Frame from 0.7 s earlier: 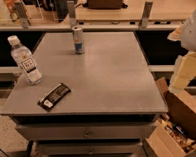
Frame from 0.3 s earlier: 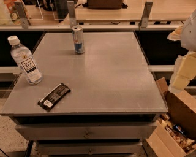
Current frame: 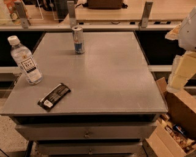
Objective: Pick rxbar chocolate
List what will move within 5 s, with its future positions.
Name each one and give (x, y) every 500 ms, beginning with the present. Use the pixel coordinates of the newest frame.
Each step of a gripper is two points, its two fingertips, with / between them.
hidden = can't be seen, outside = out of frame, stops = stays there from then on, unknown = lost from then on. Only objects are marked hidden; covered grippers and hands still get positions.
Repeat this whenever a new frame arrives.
robot gripper: (171, 91)/(166, 37) (153, 91)/(143, 38) (133, 98)/(117, 44) (115, 108)/(93, 55) (110, 111)/(86, 58) (108, 108)/(78, 61) (99, 104)/(62, 68) (88, 102)/(46, 76) (80, 102)/(41, 81) (74, 102)/(37, 85) (70, 103)/(41, 88)

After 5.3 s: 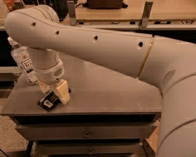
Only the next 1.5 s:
black rxbar chocolate bar: (54, 97) (57, 98) (58, 97) (57, 94)
robot gripper: (66, 103)/(45, 92) (61, 101)/(51, 96) (62, 100)/(52, 94) (62, 97)/(51, 90)

